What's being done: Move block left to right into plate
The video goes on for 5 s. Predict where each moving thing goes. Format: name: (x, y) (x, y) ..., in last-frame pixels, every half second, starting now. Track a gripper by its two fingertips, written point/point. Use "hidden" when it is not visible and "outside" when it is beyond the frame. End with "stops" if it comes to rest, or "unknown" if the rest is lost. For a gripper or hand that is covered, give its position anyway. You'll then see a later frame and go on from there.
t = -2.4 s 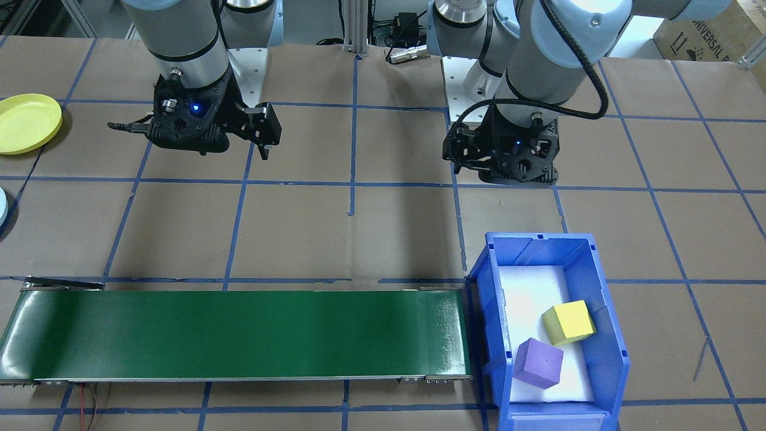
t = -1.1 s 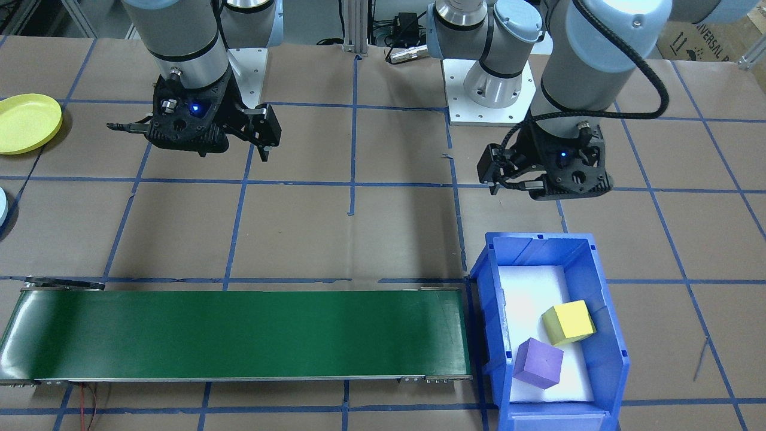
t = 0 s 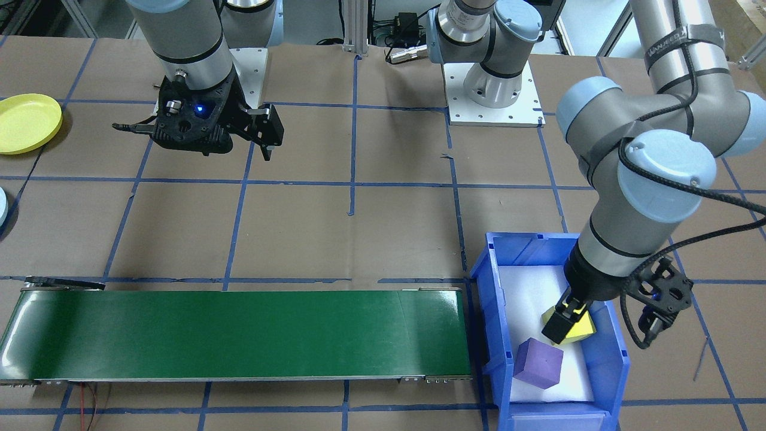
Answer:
purple block: (539, 363) (539, 363) (539, 363) (539, 363) (533, 353) (525, 339) (517, 325) (478, 323) (437, 323) (416, 323) (400, 322)
right gripper: (553, 338)/(586, 318) (558, 369)/(585, 347) (557, 389)/(577, 362) (545, 384)/(557, 351) (533, 367)/(547, 337) (522, 345)/(540, 323) (511, 323)/(534, 308) (470, 322)/(498, 316) (425, 323)/(458, 326) (406, 316)/(446, 324) (447, 311)/(482, 313)

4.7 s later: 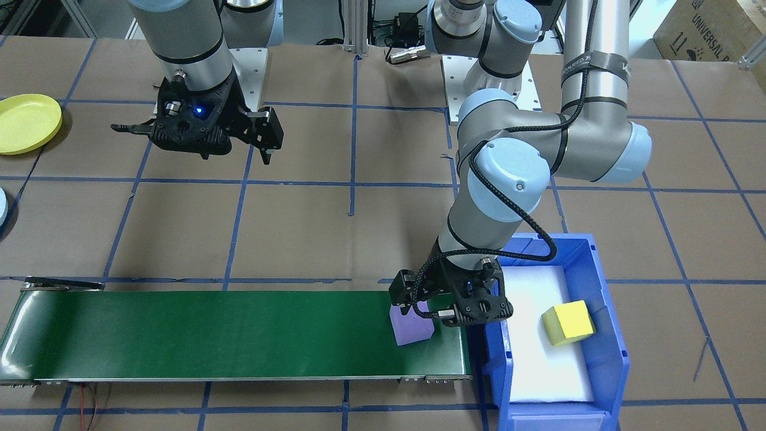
purple block: (412, 322) (391, 322) (370, 321) (349, 321) (330, 321) (311, 321) (292, 321) (273, 321) (256, 321) (238, 322) (218, 322)
yellow block: (569, 322) (569, 322) (569, 322) (569, 322) (569, 322) (569, 322) (568, 326) (575, 329) (575, 334) (546, 337) (494, 331)
left gripper: (266, 164)/(205, 159) (266, 164)/(205, 159) (266, 164)/(205, 159) (266, 164)/(205, 159) (266, 164)/(205, 159) (266, 164)/(205, 159) (266, 164)/(205, 159) (266, 164)/(205, 159) (265, 164)/(204, 159) (239, 170)/(176, 166) (175, 186)/(110, 184)
right gripper: (403, 311)/(446, 321) (479, 310)/(509, 307) (555, 309)/(571, 294) (603, 324)/(587, 287) (609, 343)/(564, 289) (595, 347)/(554, 296) (590, 344)/(558, 305) (596, 341)/(571, 310) (593, 342)/(572, 312) (558, 342)/(543, 313) (503, 339)/(492, 310)

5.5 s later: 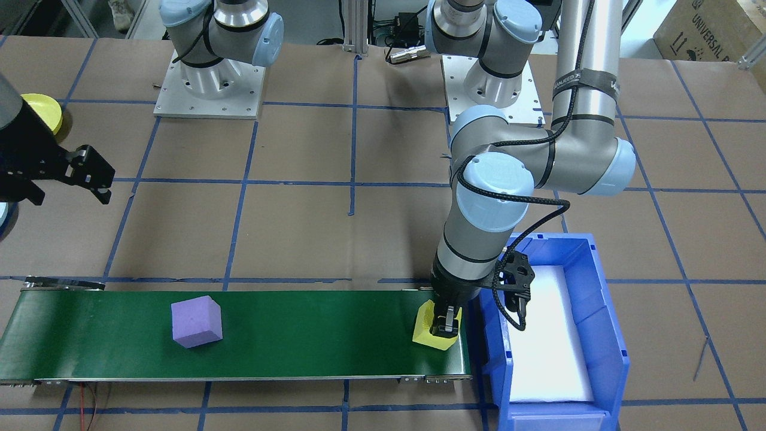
purple block: (196, 322) (175, 322) (154, 322) (133, 322) (112, 322) (103, 319) (96, 316) (90, 313) (85, 309) (44, 281) (14, 261)
yellow block: (437, 326) (419, 326) (401, 327) (383, 328) (363, 328) (343, 328) (323, 328) (304, 328) (286, 329) (265, 329) (246, 329)
left gripper: (105, 202)/(37, 204) (109, 234)/(45, 240) (112, 265)/(52, 277) (116, 297)/(59, 313) (107, 317)/(51, 335) (109, 318)/(54, 336) (114, 316)/(60, 332) (113, 311)/(60, 327) (107, 304)/(58, 322) (61, 278)/(24, 289) (27, 259)/(0, 265)
right gripper: (443, 335)/(437, 306) (479, 291)/(493, 265) (514, 247)/(550, 224) (550, 203)/(606, 183) (538, 180)/(596, 169) (534, 176)/(592, 169) (531, 177)/(590, 172) (530, 178)/(589, 173) (530, 178)/(589, 174) (523, 187)/(582, 179) (518, 194)/(576, 184)

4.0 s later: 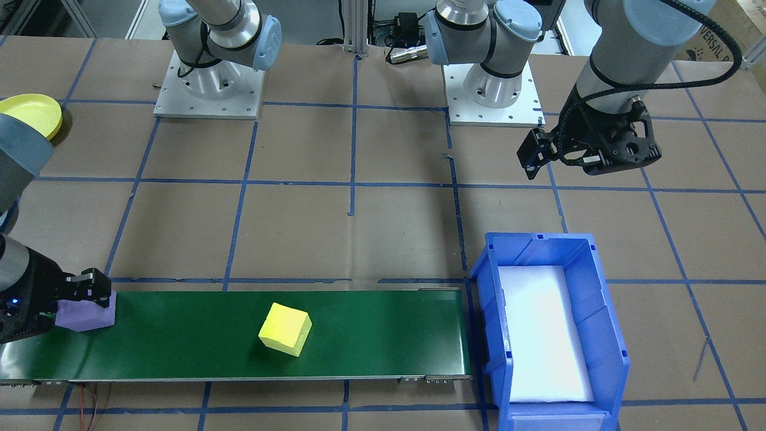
purple block: (85, 309) (42, 280) (14, 261) hidden hidden hidden hidden hidden hidden hidden hidden
yellow block: (285, 329) (265, 329) (245, 329) (228, 329) (214, 329) (192, 329) (171, 329) (152, 329) (132, 329) (115, 330) (99, 331)
left gripper: (107, 304)/(57, 322) (59, 277)/(23, 287) (27, 259)/(0, 265) outside outside outside outside outside (87, 317)/(36, 315) (90, 320)/(40, 317) (95, 325)/(47, 320)
right gripper: (530, 178)/(589, 174) (523, 187)/(582, 179) (518, 194)/(576, 185) (516, 197)/(573, 188) stops

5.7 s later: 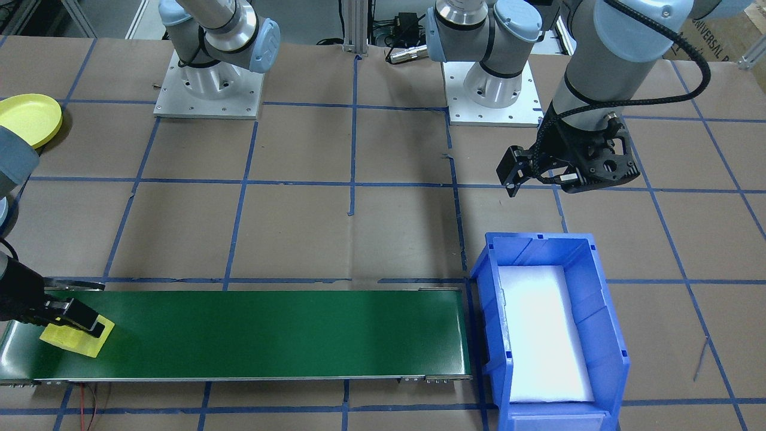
yellow block: (77, 332) (45, 294) (22, 236) (5, 165) (7, 128) (12, 119) stops
left gripper: (101, 332)/(56, 324) (64, 294)/(21, 284) outside outside (16, 115)/(0, 121) (16, 114)/(0, 120) (16, 112)/(0, 119) (16, 110)/(0, 118) outside outside (38, 174)/(0, 169)

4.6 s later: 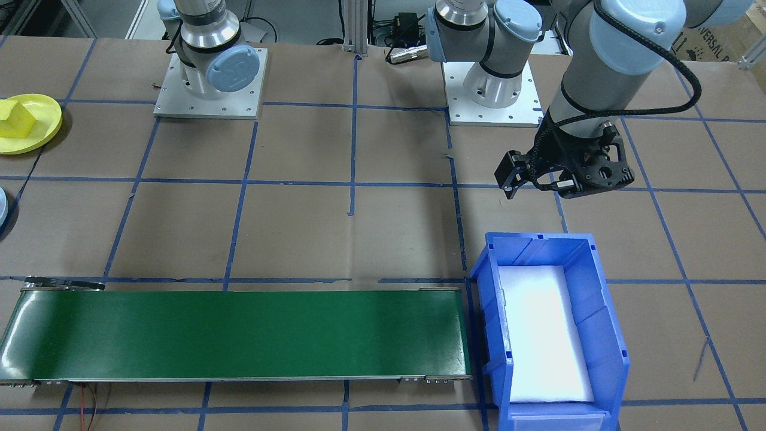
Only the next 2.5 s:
left gripper: outside (38, 174)/(0, 169) (138, 169)/(84, 170) (228, 165)/(160, 170) (240, 163)/(173, 167) (251, 160)/(186, 163)
right gripper: (509, 199)/(565, 196) (516, 197)/(574, 192) (508, 185)/(566, 179) (498, 175)/(557, 167) (490, 171)/(550, 164) (482, 166)/(542, 160)

